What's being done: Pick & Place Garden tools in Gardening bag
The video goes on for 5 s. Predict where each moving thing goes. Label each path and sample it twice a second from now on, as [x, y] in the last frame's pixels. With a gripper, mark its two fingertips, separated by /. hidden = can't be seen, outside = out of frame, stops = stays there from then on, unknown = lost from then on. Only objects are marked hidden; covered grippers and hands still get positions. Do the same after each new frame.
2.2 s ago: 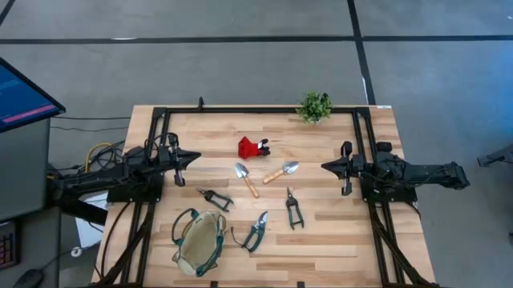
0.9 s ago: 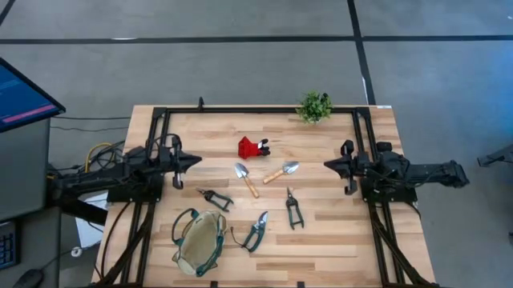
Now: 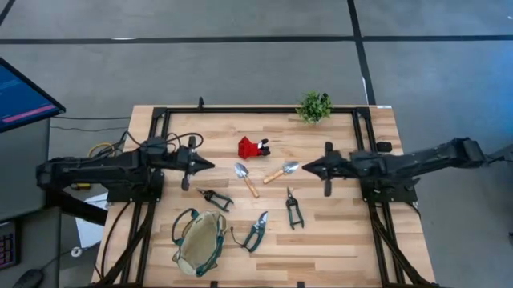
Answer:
dark green garden snips: [216, 199] [216, 199] [216, 199] [216, 199] [216, 199] [216, 199] [216, 199] [216, 199] [217, 199] [218, 195] [219, 183]
robot's left gripper: [215, 166]/[215, 166] [214, 172]/[214, 172] [223, 175]/[223, 175] [217, 176]/[217, 176] [217, 185]/[217, 185] [222, 197]/[222, 197] [223, 190]/[222, 196] [221, 191]/[219, 197] [223, 196]/[222, 202] [224, 198]/[223, 198] [226, 185]/[226, 186]
robot's right gripper: [300, 168]/[300, 168] [285, 180]/[285, 180] [297, 175]/[297, 175] [303, 172]/[303, 172] stops

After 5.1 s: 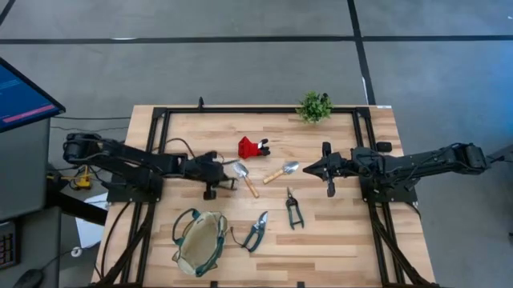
dark green garden snips: [220, 180] [220, 155] [221, 159] [220, 187] [221, 206] [214, 218] [209, 226] [210, 234] [210, 238] stops
robot's left gripper: [227, 177]/[227, 178] [227, 144]/[227, 144] [222, 150]/[223, 150] [227, 178]/[227, 179] [224, 196]/[224, 197] [217, 209]/[217, 210] [213, 220]/[213, 221] [216, 229]/[216, 229] [212, 233]/[212, 234] [211, 233]/[212, 236] [207, 235]/[210, 242]
robot's right gripper: [302, 170]/[302, 170] [302, 170]/[302, 170] [302, 170]/[302, 170] [302, 170]/[302, 170] [302, 171]/[302, 171] [302, 161]/[302, 161] [303, 158]/[303, 158] [302, 164]/[302, 164] stops

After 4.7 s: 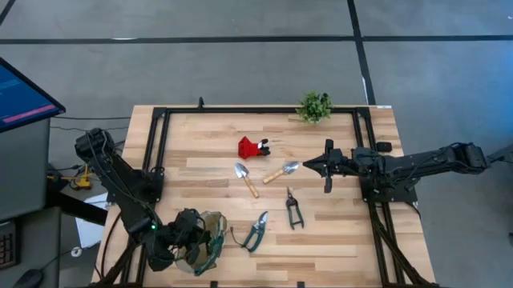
dark green garden snips: [210, 239] [213, 239] [215, 238] [214, 238] [211, 233] [209, 229] stops
robot's left gripper: [209, 236]/[211, 239] [203, 236]/[206, 243] [206, 235]/[206, 236] [225, 242]/[225, 242] [220, 237]/[220, 237] [216, 234]/[216, 234] [210, 202]/[210, 202] [199, 201]/[199, 201] [192, 197]/[192, 198] [190, 203]/[190, 203] [190, 203]/[190, 204]
robot's right gripper: [302, 163]/[302, 163] [302, 163]/[302, 163] [303, 162]/[303, 162] [303, 163]/[303, 163] [303, 168]/[303, 168] [303, 169]/[303, 169] [303, 170]/[303, 170] [304, 182]/[304, 182] [292, 182]/[292, 182] [270, 187]/[270, 187] [279, 183]/[279, 183]

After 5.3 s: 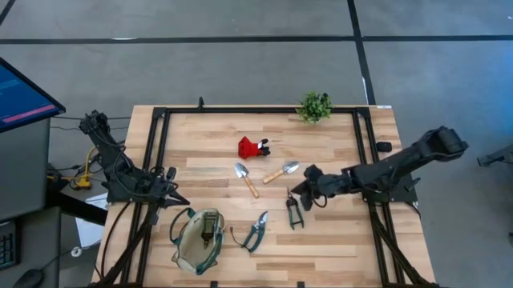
dark green garden snips: [293, 210] [293, 210] [293, 210] [294, 209] [294, 206] [294, 203] [292, 193] [288, 186] [285, 187] stops
robot's left gripper: [190, 203]/[190, 203] [190, 203]/[190, 203] [190, 203]/[190, 203] [190, 203]/[190, 203] [190, 203]/[190, 203] [190, 203]/[190, 203] [191, 200]/[191, 200] [208, 183]/[208, 185] [234, 174]/[231, 185] [254, 173]/[251, 184] [272, 176]/[269, 186]
robot's right gripper: [292, 193]/[292, 193] [302, 214]/[303, 214] [298, 219]/[303, 216] [295, 216]/[299, 215] [298, 215]/[300, 214] [297, 207]/[297, 206] [293, 193]/[293, 193] [286, 187]/[286, 187] [283, 188]/[283, 188] stops

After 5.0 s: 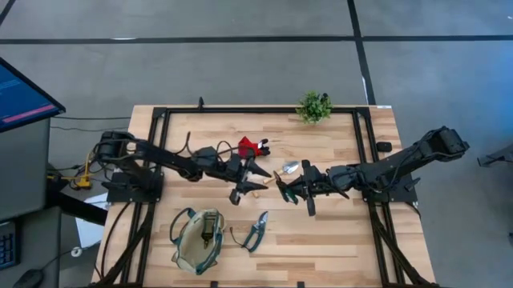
dark green garden snips: [285, 190] [283, 190] [282, 190] [277, 192] [272, 193] [271, 194] [271, 194] [271, 194] [269, 194] stops
robot's left gripper: [272, 176]/[269, 186] [276, 172]/[274, 182] [278, 176]/[275, 185] [276, 182]/[273, 192] [276, 185]/[273, 192] [274, 188]/[274, 189] [274, 189]/[274, 189] [274, 189]/[274, 189] [273, 188]/[273, 189] [273, 189]/[272, 190] [259, 190]/[259, 190]
robot's right gripper: [282, 190]/[282, 190] [282, 190]/[282, 190] [280, 189]/[280, 189] [267, 193]/[267, 193] [267, 193]/[267, 193] [267, 193]/[267, 193] [267, 193]/[267, 193] [267, 193]/[267, 193] [267, 194]/[267, 190] [274, 185]/[274, 180] [291, 177]/[291, 176]

